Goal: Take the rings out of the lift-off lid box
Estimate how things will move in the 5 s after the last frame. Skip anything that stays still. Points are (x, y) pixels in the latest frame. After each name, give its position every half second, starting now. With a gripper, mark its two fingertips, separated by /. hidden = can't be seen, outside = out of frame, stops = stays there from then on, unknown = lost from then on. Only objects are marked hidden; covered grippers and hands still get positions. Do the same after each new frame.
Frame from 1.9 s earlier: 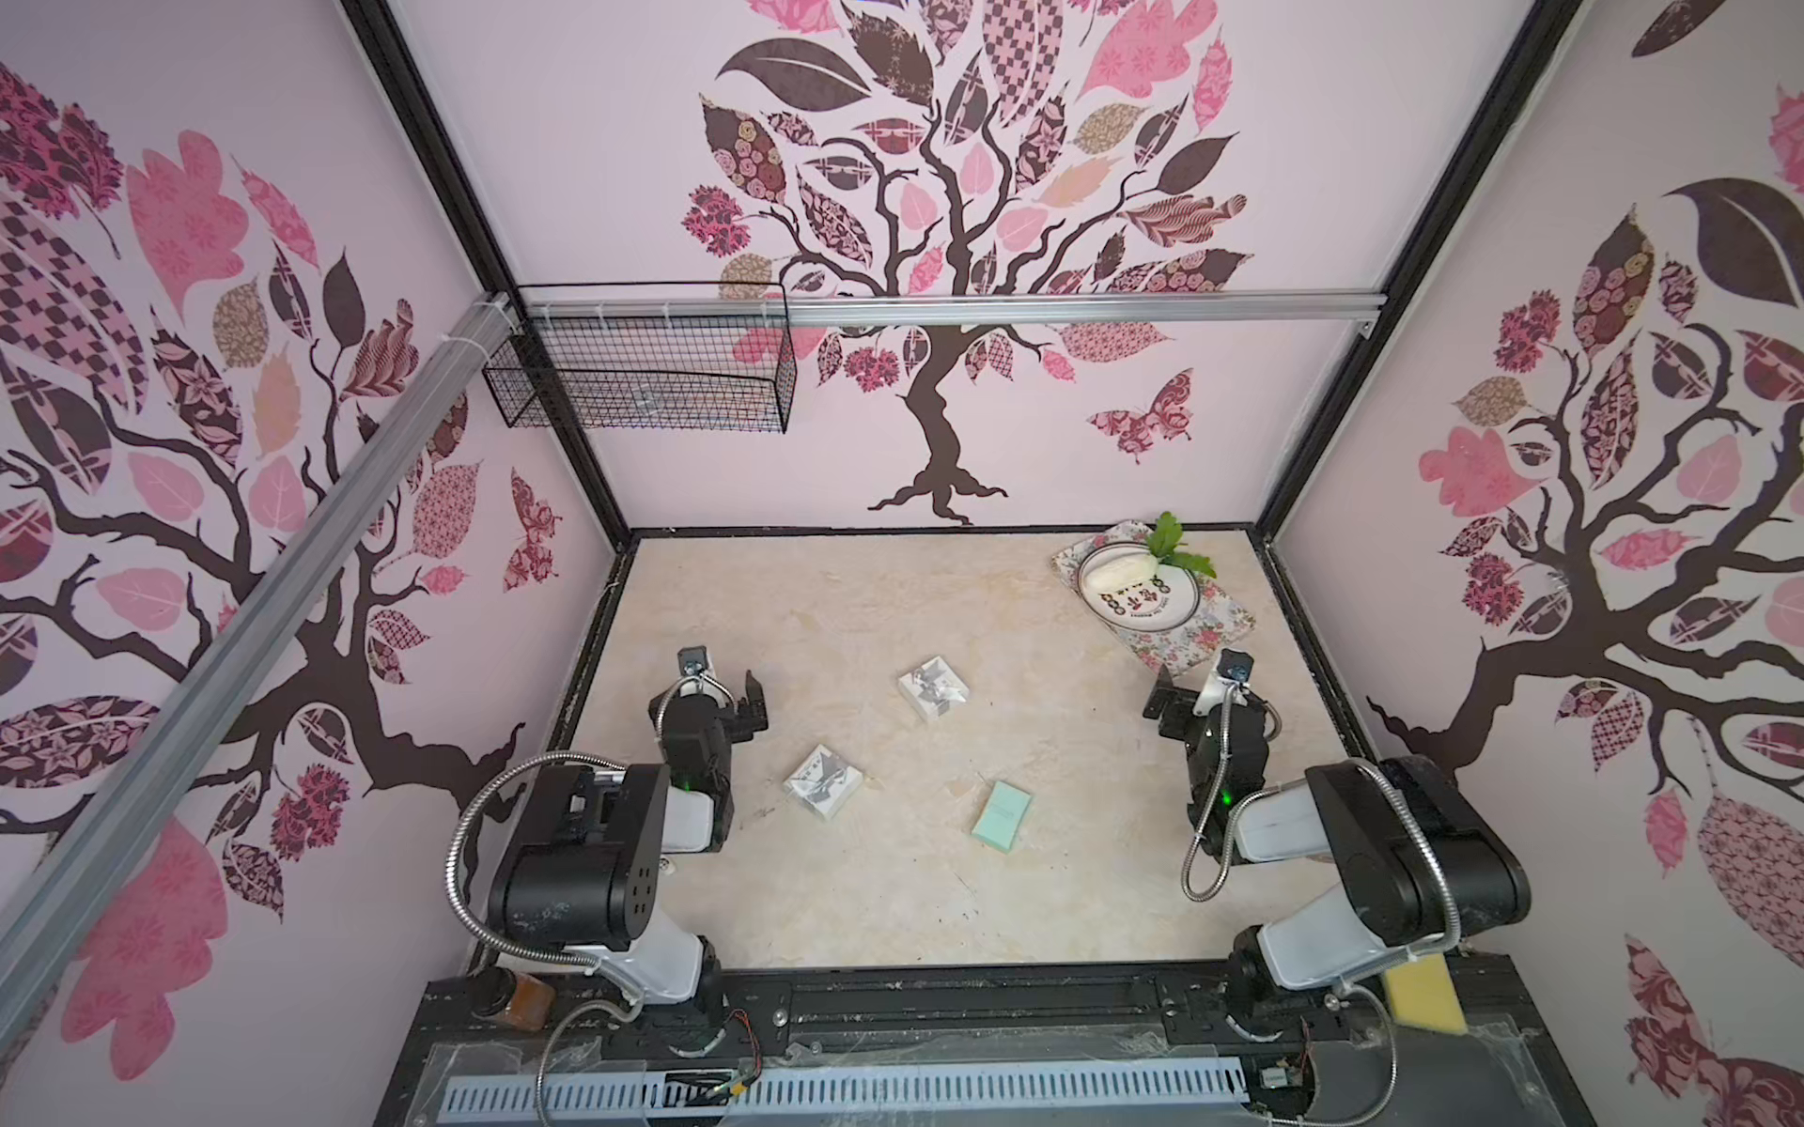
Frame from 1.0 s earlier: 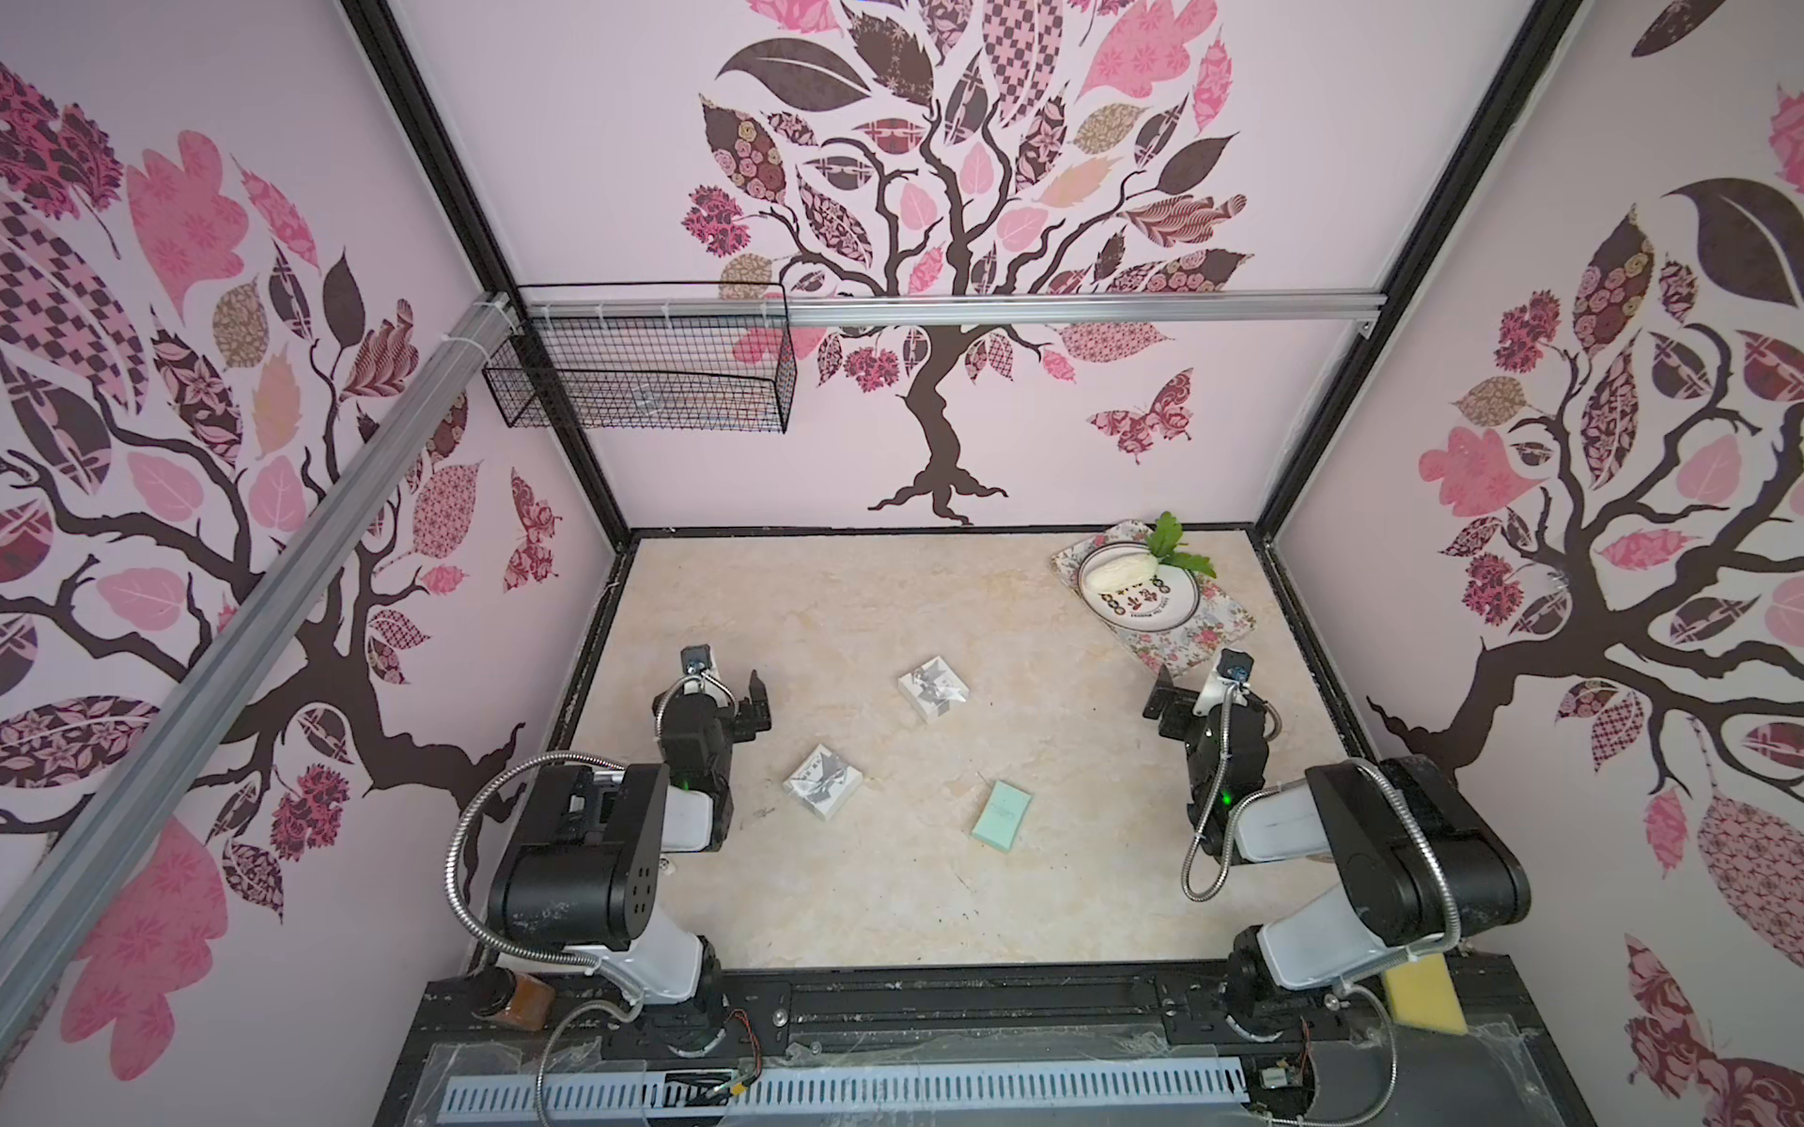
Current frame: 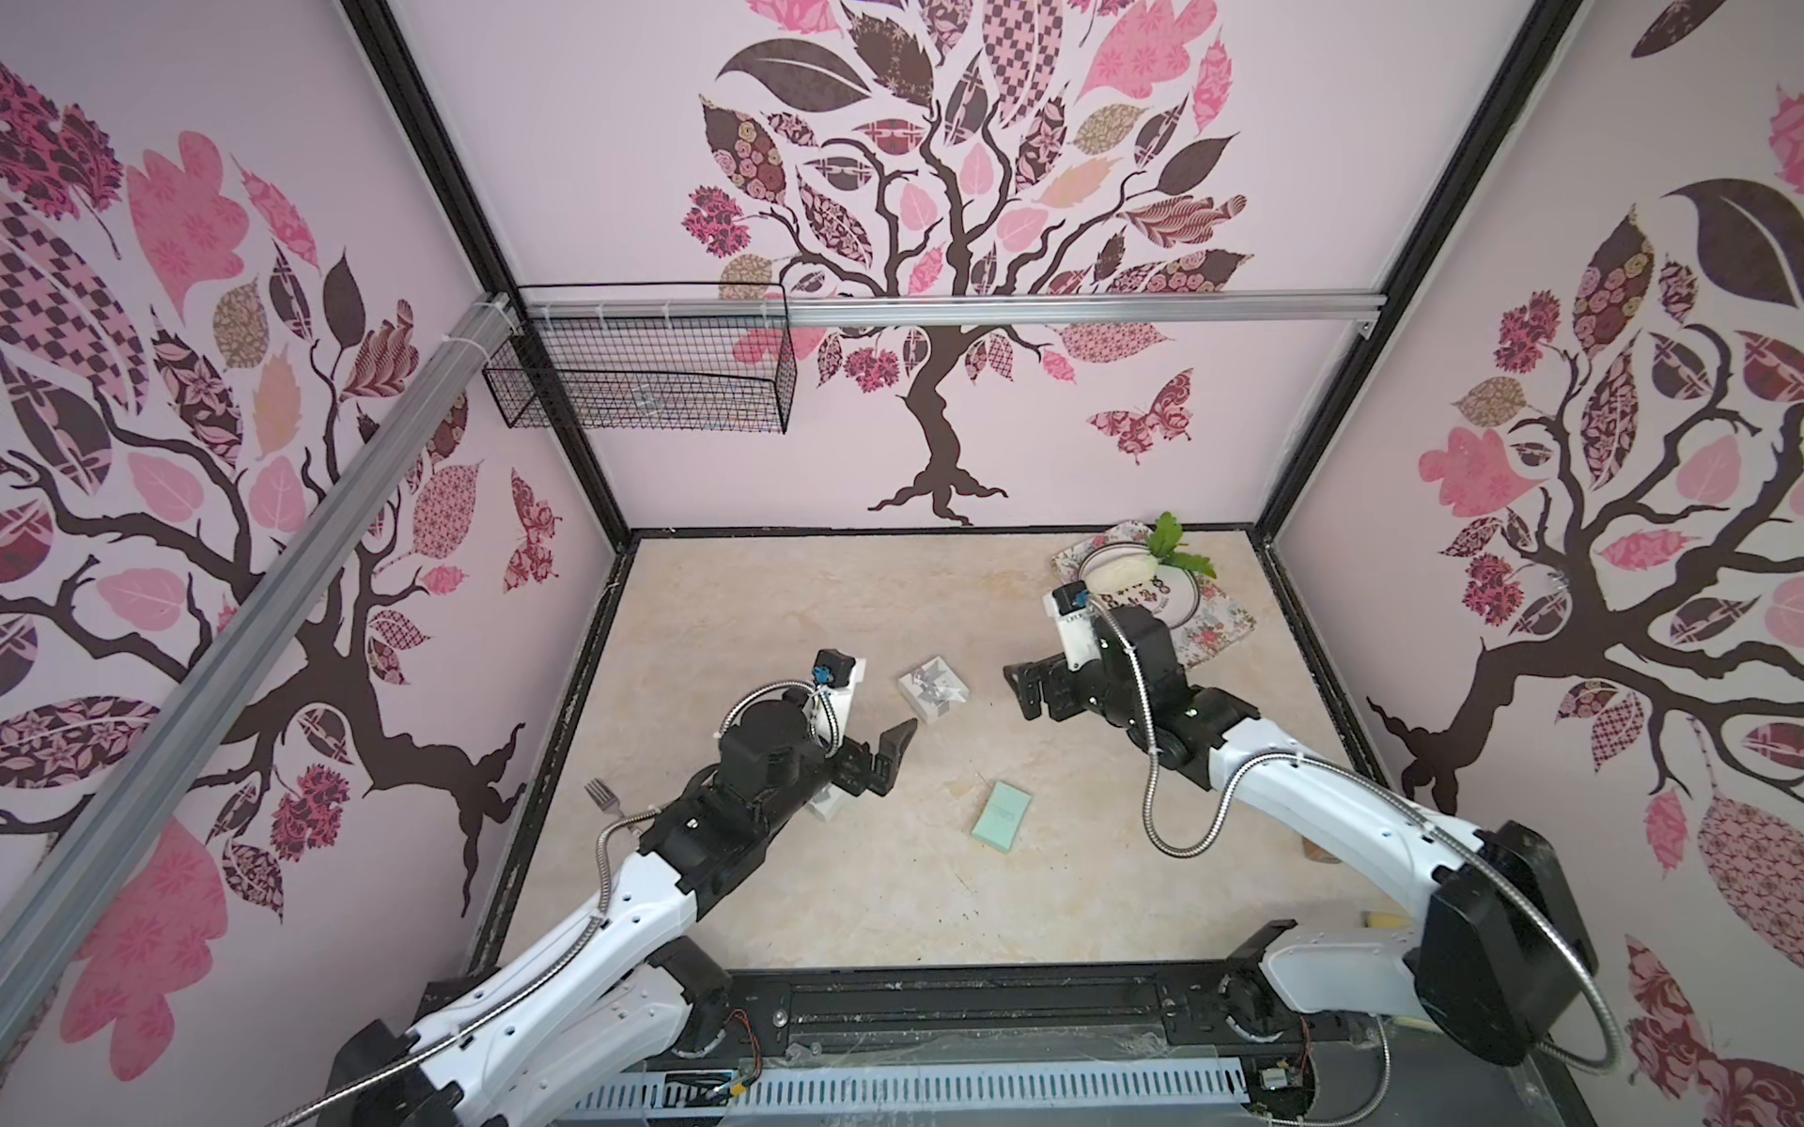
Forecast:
white box lid with silver bow: (933, 685) (933, 685) hidden hidden hidden (956, 682) (973, 695) stops
white box base with black insert: (933, 690) (933, 690) hidden hidden hidden (953, 687) (964, 700) stops
left gripper: (837, 704)/(916, 721) (817, 738)/(894, 764) (809, 738)/(882, 764) (809, 738)/(882, 764) (808, 735)/(881, 761) (803, 702)/(879, 716) (870, 714)/(931, 766) (915, 706)/(960, 777) (933, 701)/(975, 770) (936, 698)/(977, 762) (938, 694)/(978, 753)
right gripper: (1006, 671)/(1065, 656) (939, 682)/(984, 662) (908, 690)/(953, 668) (909, 694)/(953, 671) (910, 696)/(953, 673) (947, 696)/(975, 671) (962, 700)/(984, 681) (964, 715)/(983, 700) stops

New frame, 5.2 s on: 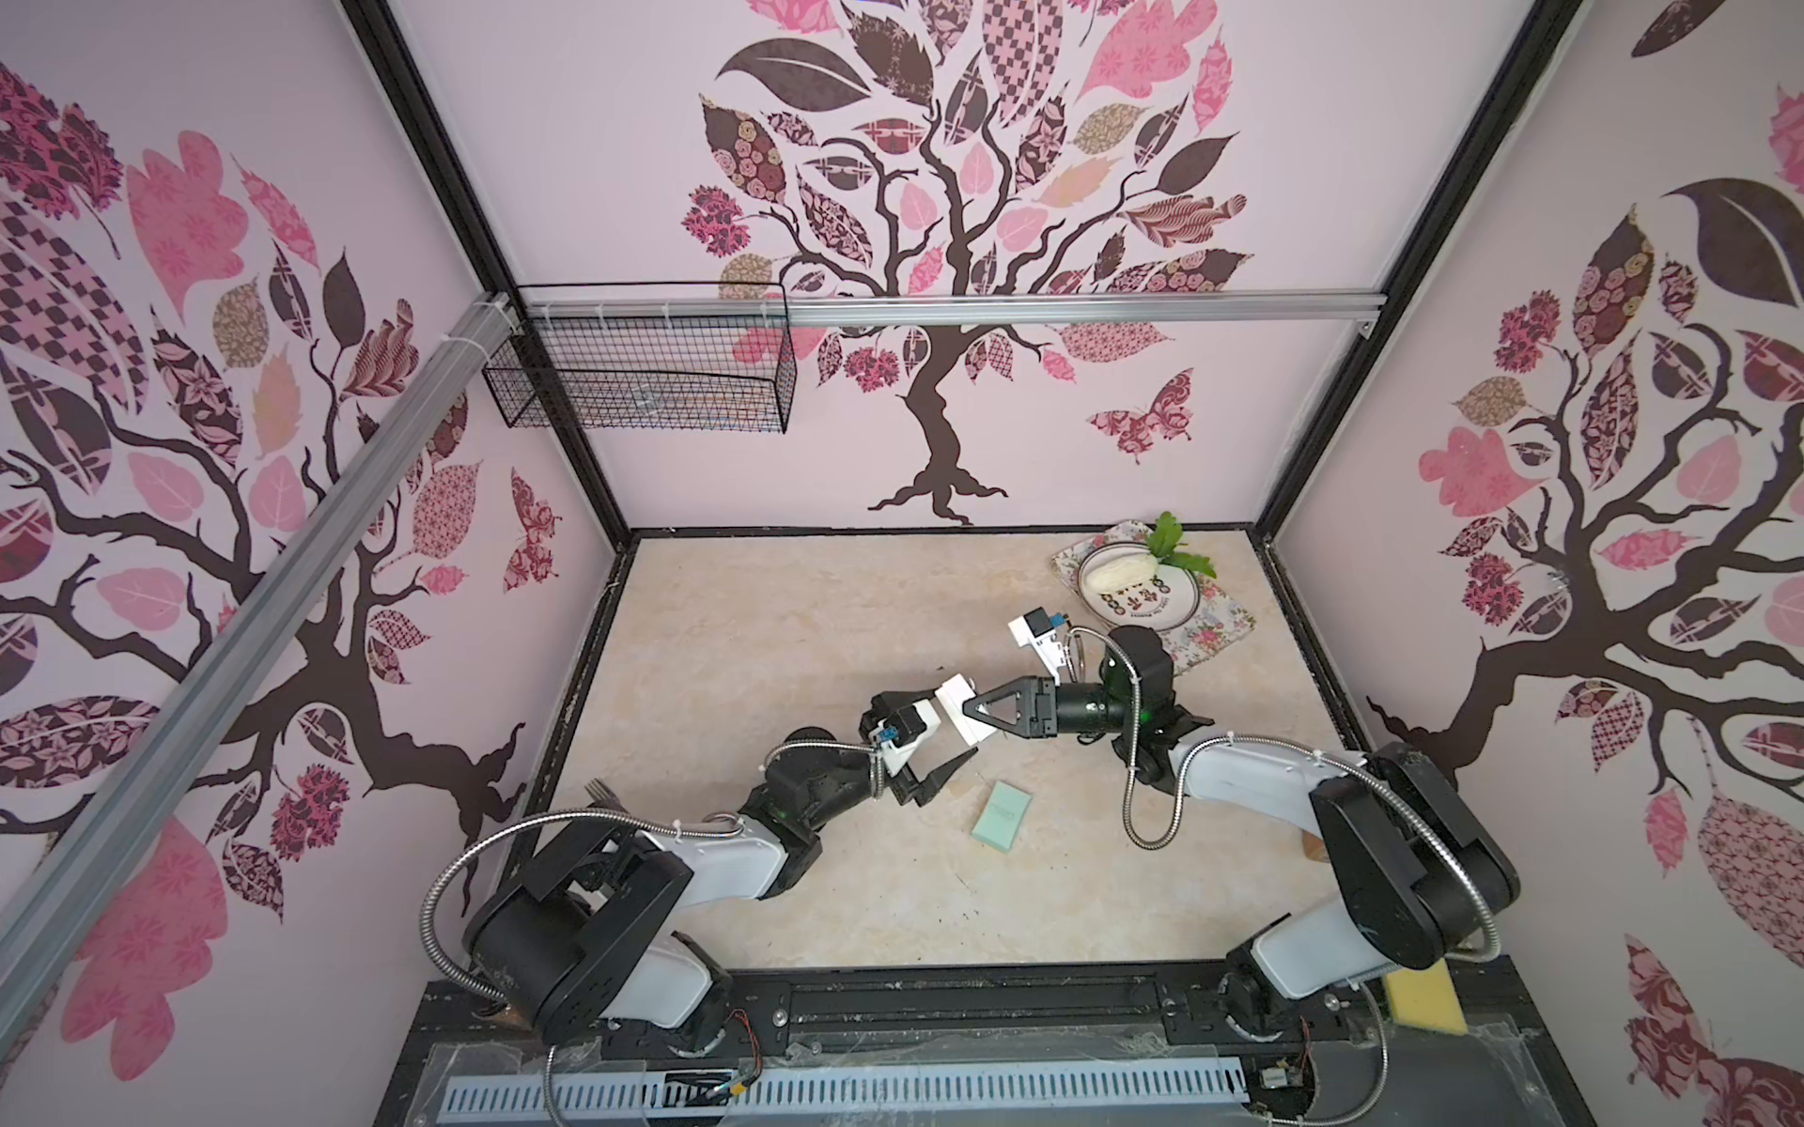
white box lid with silver bow: (970, 707) (970, 708) (970, 710) (970, 710) (970, 710) (976, 703) (1012, 681) (1050, 667) stops
right gripper: (961, 707)/(981, 696) (961, 708)/(981, 697) (961, 710)/(981, 698) (961, 710)/(981, 699) (961, 710)/(981, 699) (968, 703)/(988, 692) (1003, 684)/(1023, 670) (1039, 672)/(1057, 651) (1041, 677)/(1058, 653) (1036, 661)/(1062, 640) (1030, 665)/(1049, 653)

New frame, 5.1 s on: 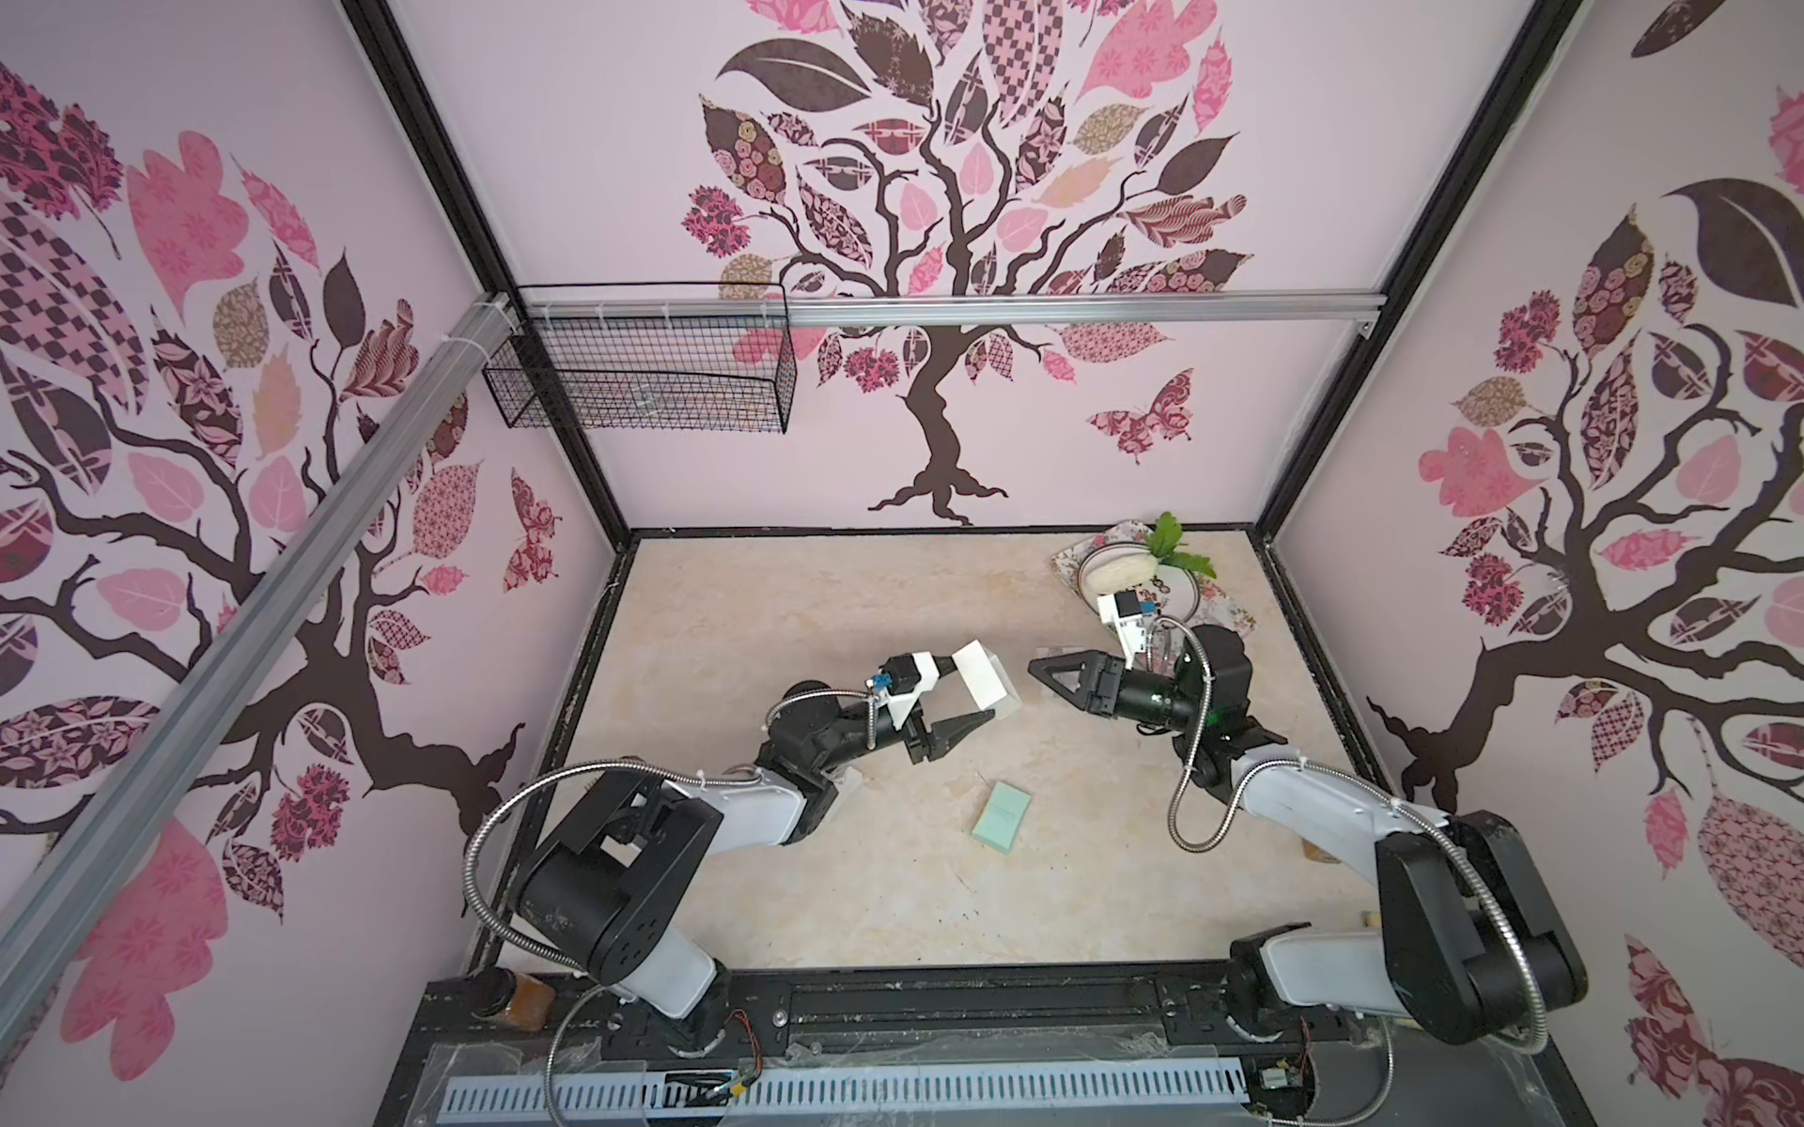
white box base with black insert: (984, 676) (1001, 676) (1006, 673) (1012, 673) (989, 687) (967, 702) (961, 720) stops
left gripper: (961, 659)/(995, 713) (978, 654)/(1009, 710) (984, 651)/(1015, 707) (989, 654)/(1018, 710) (916, 672)/(968, 716) (843, 690)/(919, 721) (831, 694)/(909, 723) (824, 699)/(903, 727) (825, 702)/(904, 730) (858, 691)/(922, 711) (893, 683)/(941, 694)
right gripper: (1029, 668)/(1046, 656) (1032, 665)/(1046, 656) (1023, 671)/(1037, 659) (1020, 673)/(1034, 665) (1003, 692)/(1013, 678) (987, 710)/(992, 690) (981, 720)/(986, 702) (968, 721)/(975, 707) (953, 708)/(973, 695) (967, 693)/(996, 676) (970, 701)/(994, 684)

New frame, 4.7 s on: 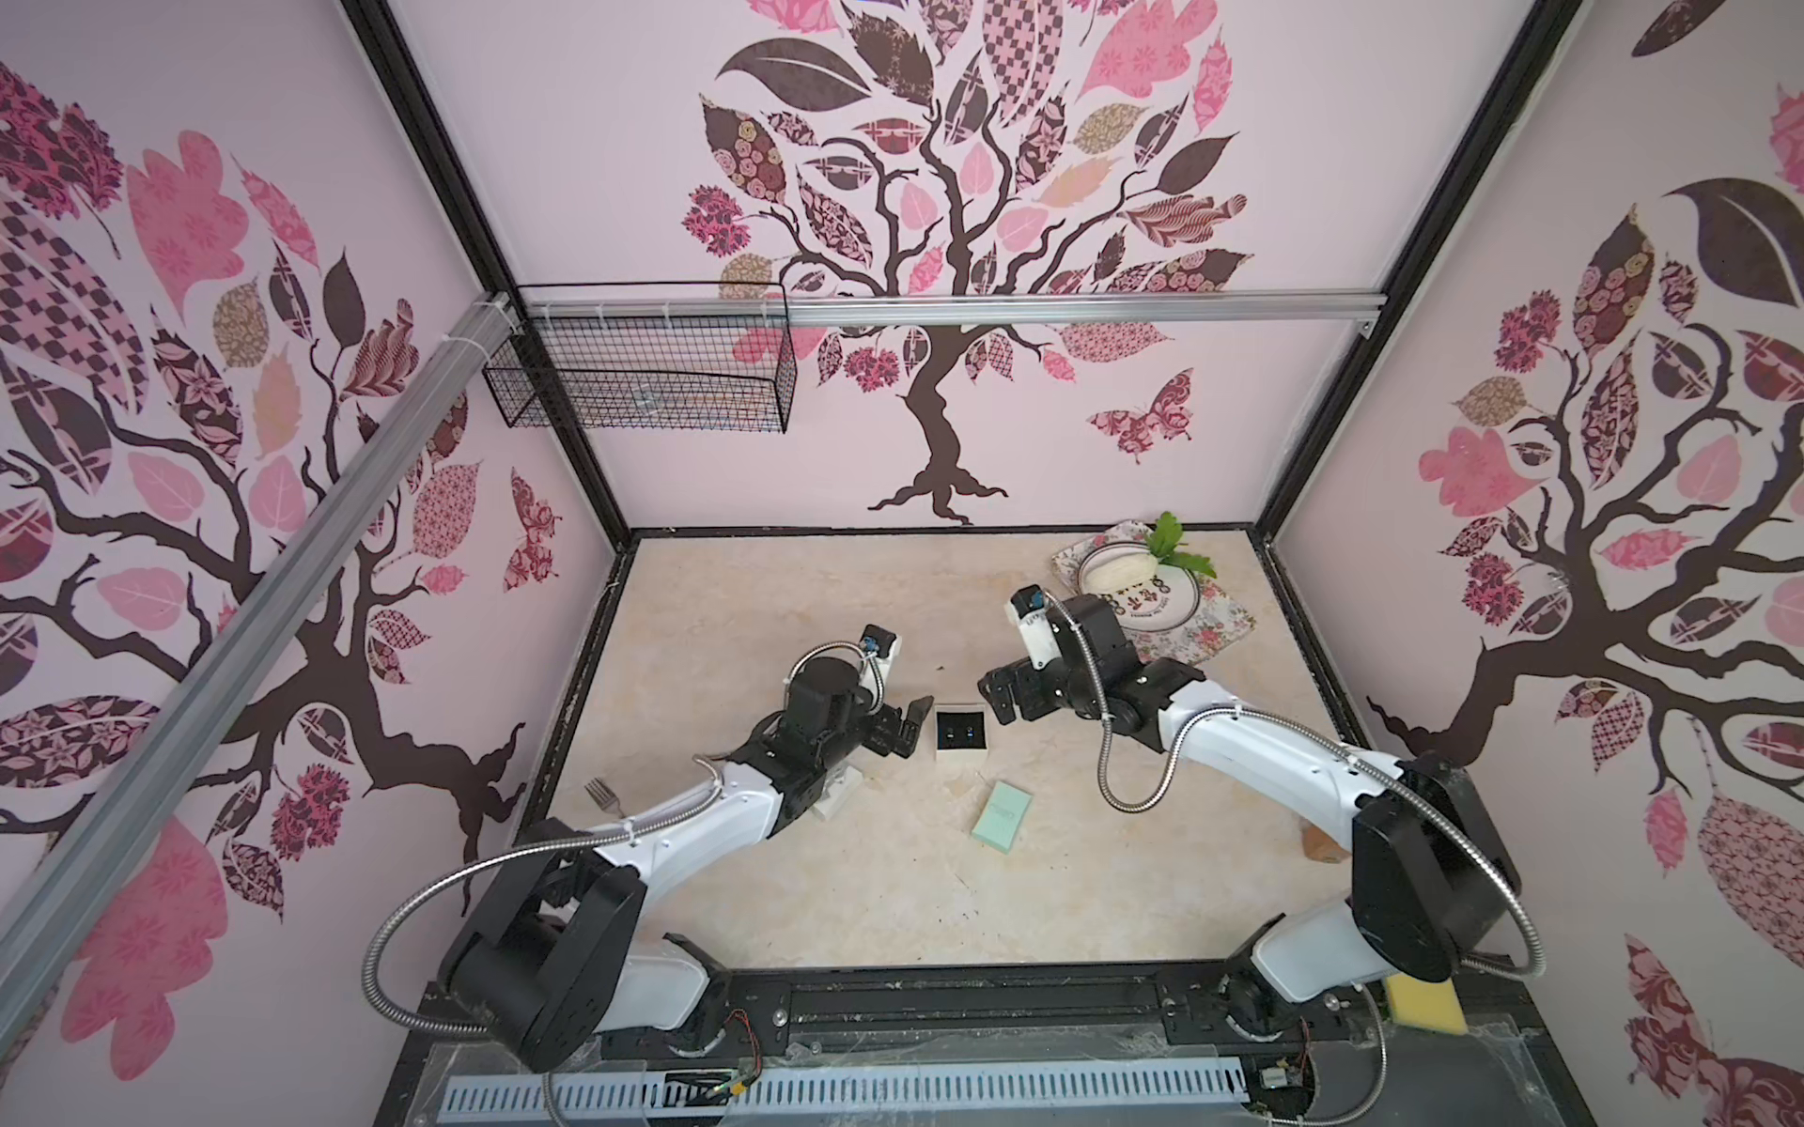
left gripper: (879, 685)/(933, 699) (902, 682)/(946, 690) (925, 679)/(958, 682) (936, 710)/(956, 699) (936, 727)/(950, 716) stops
right gripper: (981, 687)/(1009, 668) (963, 710)/(984, 695) (944, 733)/(958, 721) stops

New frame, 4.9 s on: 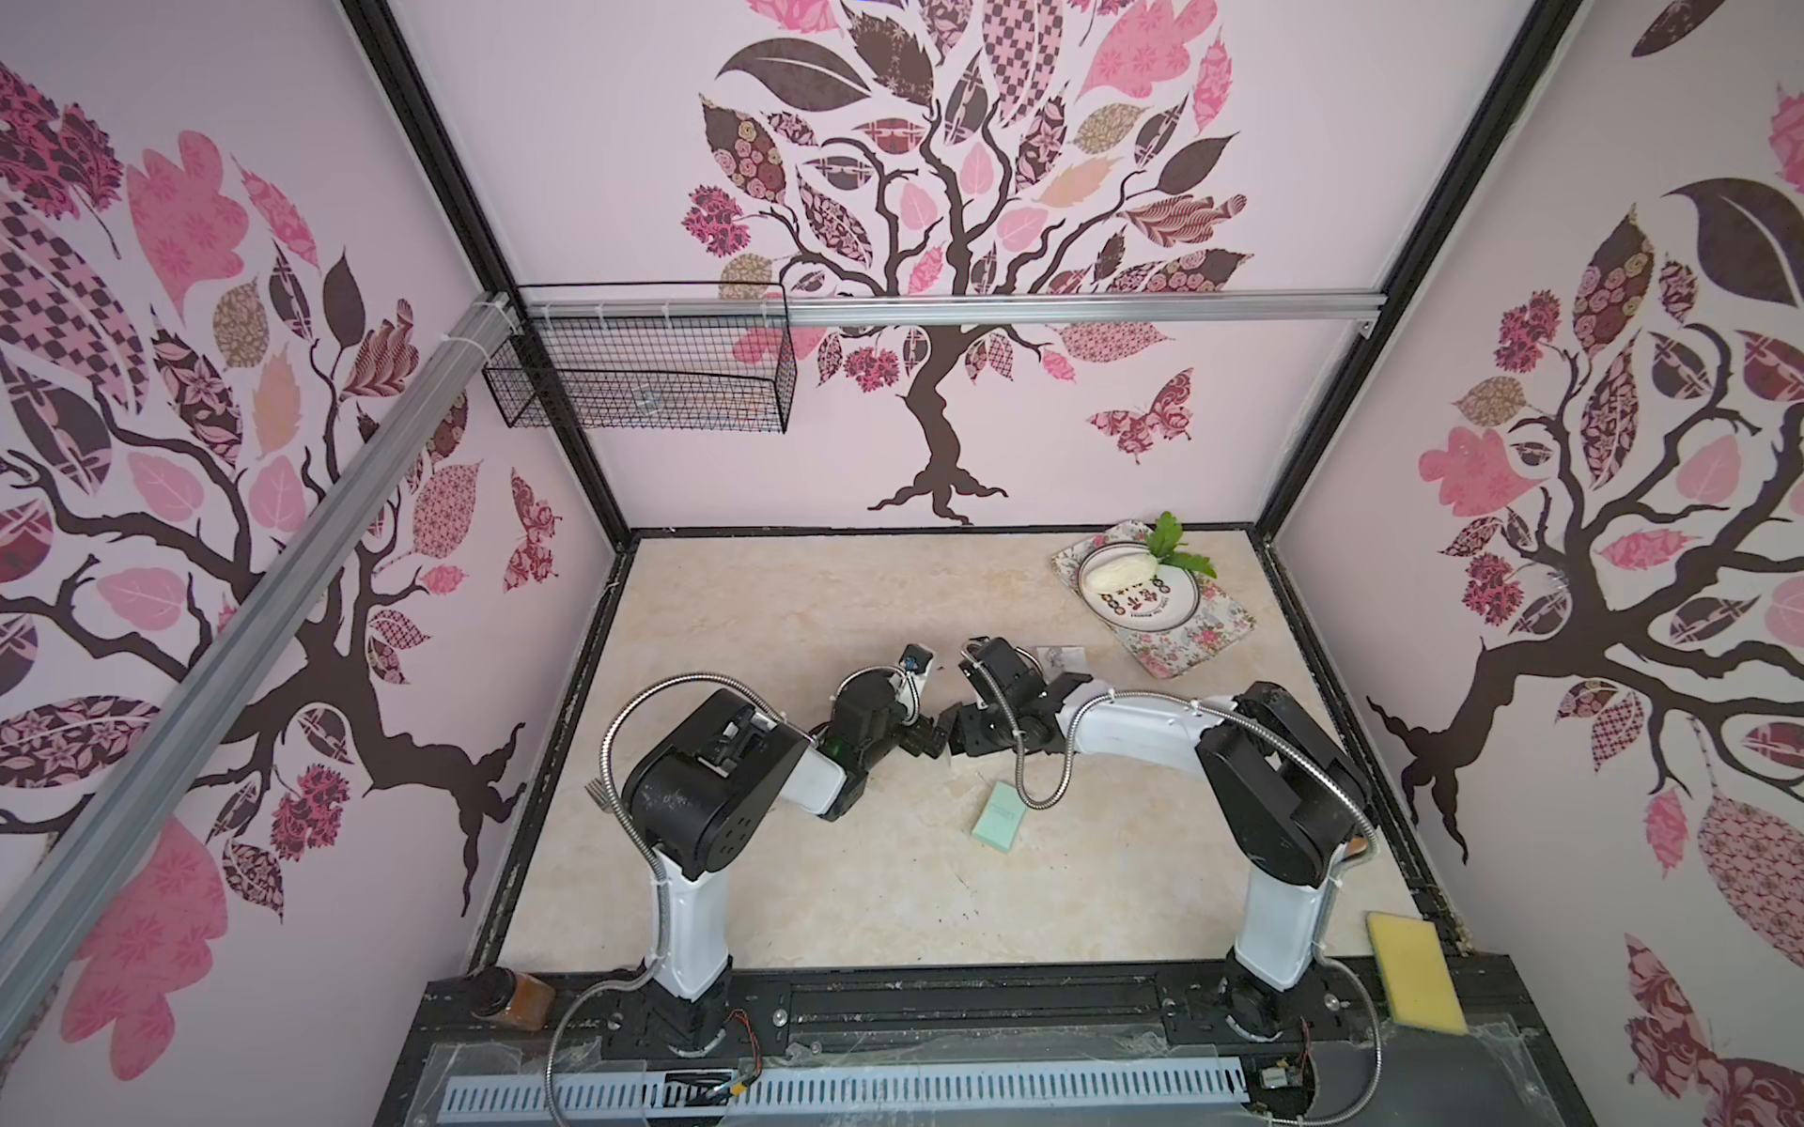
black ring: hidden hidden hidden hidden hidden hidden hidden hidden (1015, 724) (1033, 748) (1028, 799)
right gripper: (950, 738)/(956, 730) (953, 738)/(958, 732) (953, 739)/(958, 734) (953, 740)/(958, 735) (953, 741)/(958, 735) (954, 741)/(959, 735) (958, 742)/(963, 736) (964, 742)/(970, 737) (992, 732)/(998, 726) (1030, 748)/(1036, 742) (1025, 798)/(1030, 792)

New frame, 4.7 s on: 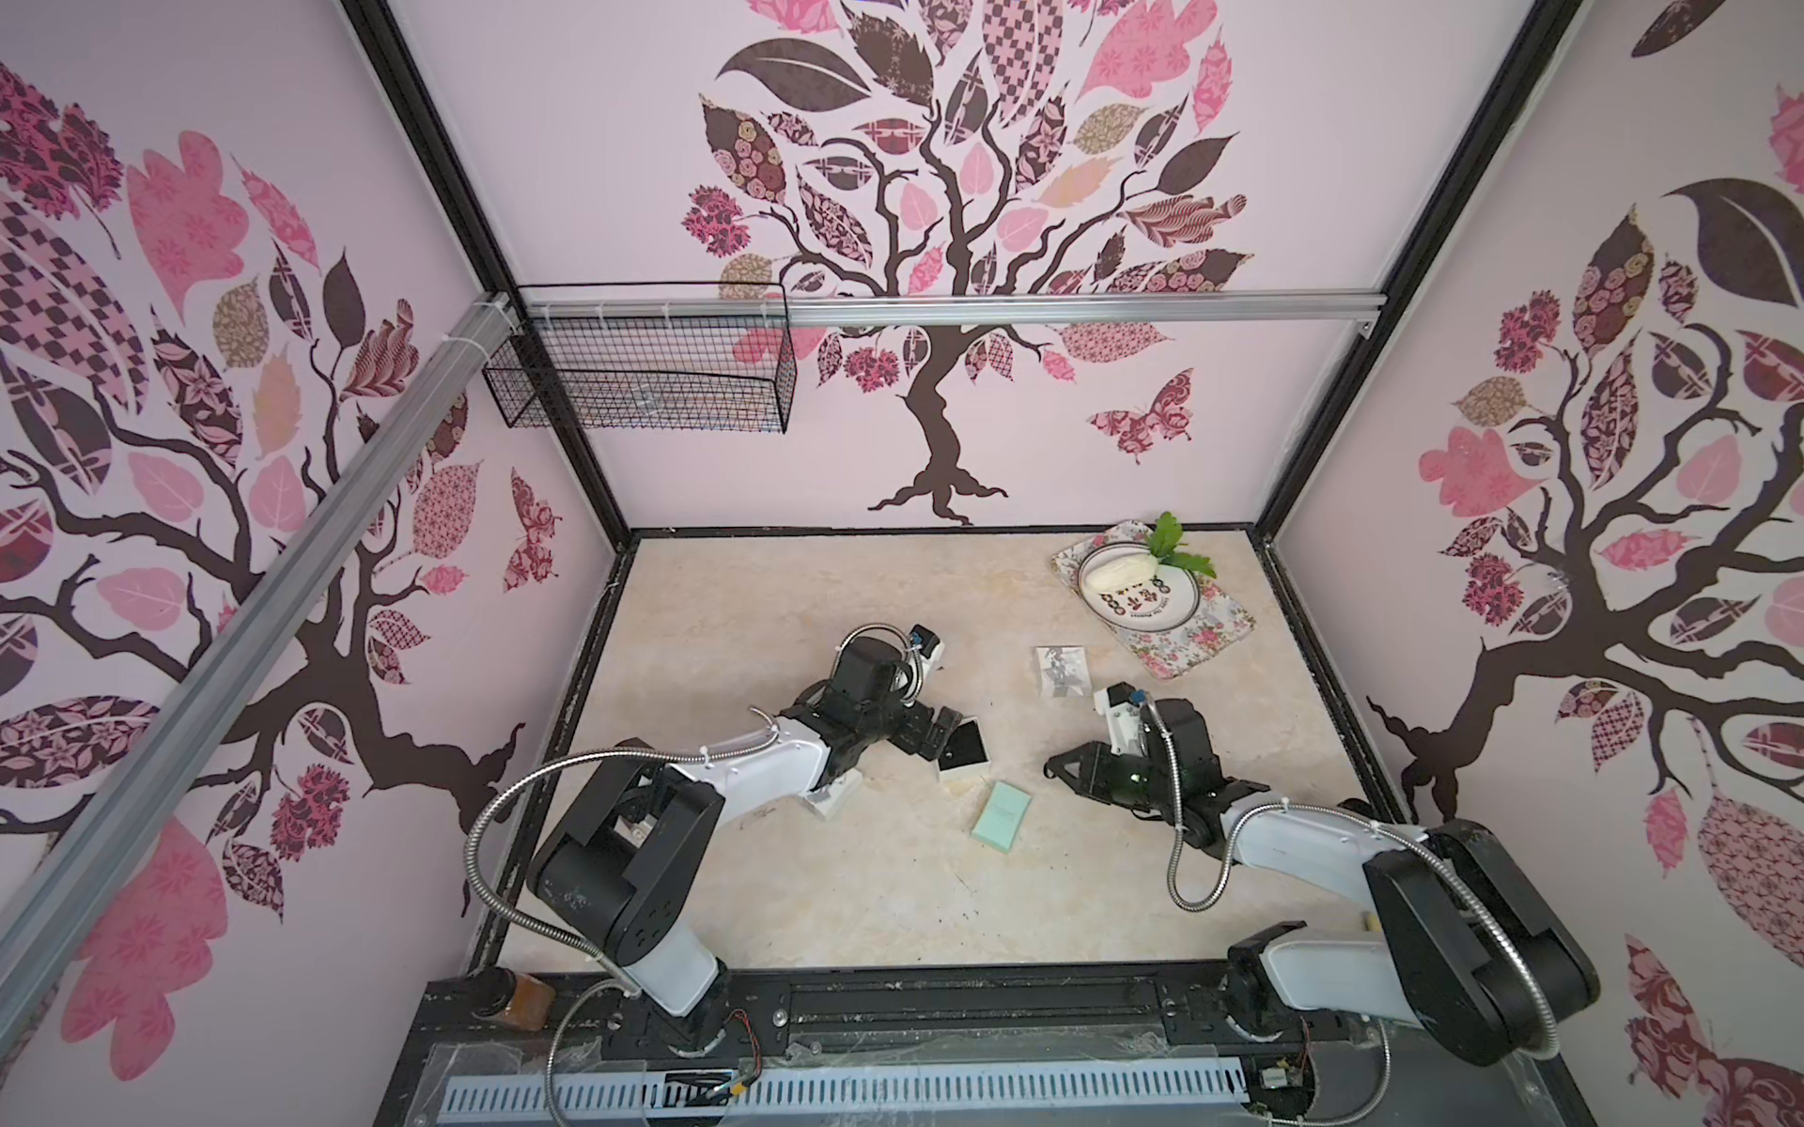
black ring: (1049, 769) (1009, 825) (969, 880) (954, 896) stops
right gripper: (1046, 769)/(1051, 764) (1006, 823)/(1010, 816) (966, 877)/(970, 869) (949, 890)/(954, 883) (942, 879)/(952, 864) (930, 855)/(950, 827) (938, 778)/(960, 751) (942, 750)/(960, 727) stops

